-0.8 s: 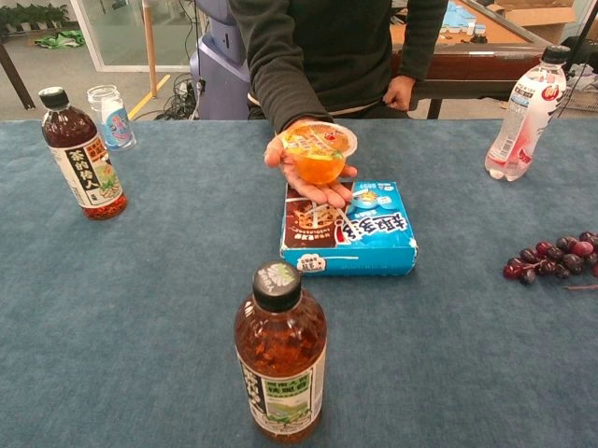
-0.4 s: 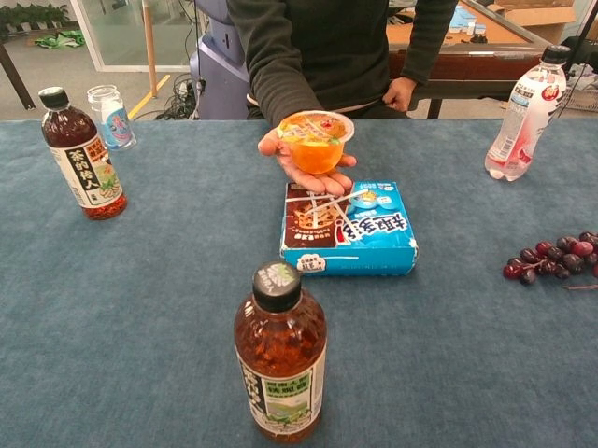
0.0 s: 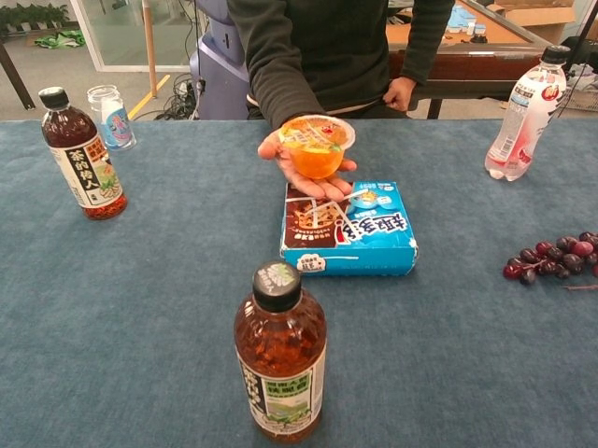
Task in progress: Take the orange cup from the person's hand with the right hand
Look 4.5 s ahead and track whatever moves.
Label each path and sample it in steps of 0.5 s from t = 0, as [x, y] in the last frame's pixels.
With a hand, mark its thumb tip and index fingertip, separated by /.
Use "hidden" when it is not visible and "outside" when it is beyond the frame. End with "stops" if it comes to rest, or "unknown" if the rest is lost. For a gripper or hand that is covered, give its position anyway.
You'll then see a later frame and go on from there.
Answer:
orange jelly cup: [317, 146] [317, 146] [319, 144] [318, 144] [316, 144] [311, 138] [372, 96] [452, 127] [465, 178] [449, 200]
right robot hand: outside [526, 189]/[469, 63] [425, 166]/[377, 63] [346, 156]/[310, 75] [316, 162]/[288, 98] [301, 156]/[281, 111] [362, 115]/[339, 66] [445, 146]/[420, 100] [458, 194]/[434, 154] [462, 203]/[437, 144]

